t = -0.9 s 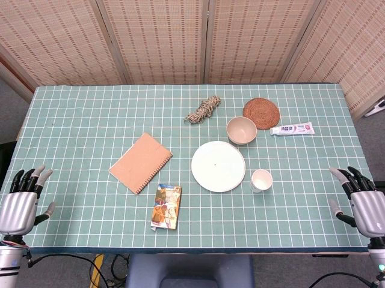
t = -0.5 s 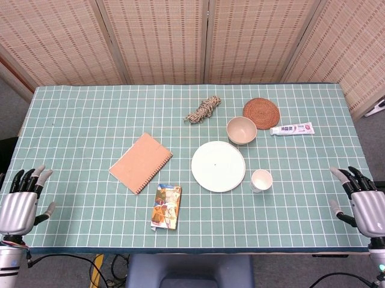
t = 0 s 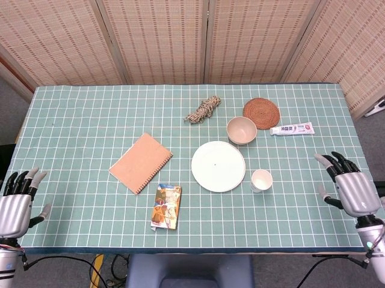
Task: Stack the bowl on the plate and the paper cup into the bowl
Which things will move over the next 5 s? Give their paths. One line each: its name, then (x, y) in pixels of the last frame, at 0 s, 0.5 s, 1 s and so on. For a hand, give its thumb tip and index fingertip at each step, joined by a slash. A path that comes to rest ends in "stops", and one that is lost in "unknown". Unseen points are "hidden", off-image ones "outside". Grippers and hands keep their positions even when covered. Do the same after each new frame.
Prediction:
beige bowl: (242, 131) (242, 131) (242, 131) (242, 131) (242, 131) (242, 131) (241, 131) (229, 138) (217, 150) (219, 159) (223, 161)
left robot hand: (49, 205)/(46, 173) (44, 208)/(40, 175) (38, 210)/(34, 177) (33, 211)/(28, 178) (32, 209)/(26, 177) (31, 210)/(25, 178) (32, 210)/(27, 178) stops
right robot hand: (319, 186)/(315, 155) (285, 161)/(277, 134) (267, 151)/(258, 129) (256, 146)/(249, 130) (251, 144)/(247, 133) (248, 143)/(245, 134) (247, 143)/(243, 133) (236, 149)/(232, 139) (227, 160)/(221, 151) (228, 168)/(220, 156) (234, 172)/(215, 149)

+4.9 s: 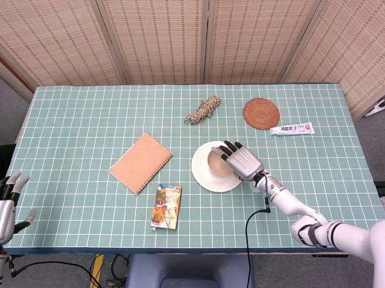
white paper cup: (261, 181) (261, 181) (261, 181) (261, 183) (259, 180) (259, 180) (257, 170) (248, 160) (226, 160) stops
right robot hand: (232, 171)/(212, 149) (244, 175)/(223, 148) (262, 188)/(242, 158) (262, 193)/(243, 164) (266, 195)/(246, 165) (261, 192)/(244, 165) (257, 181)/(242, 157) (249, 171)/(236, 150) (228, 168)/(213, 148) (229, 167)/(211, 141) (259, 163)/(244, 137)

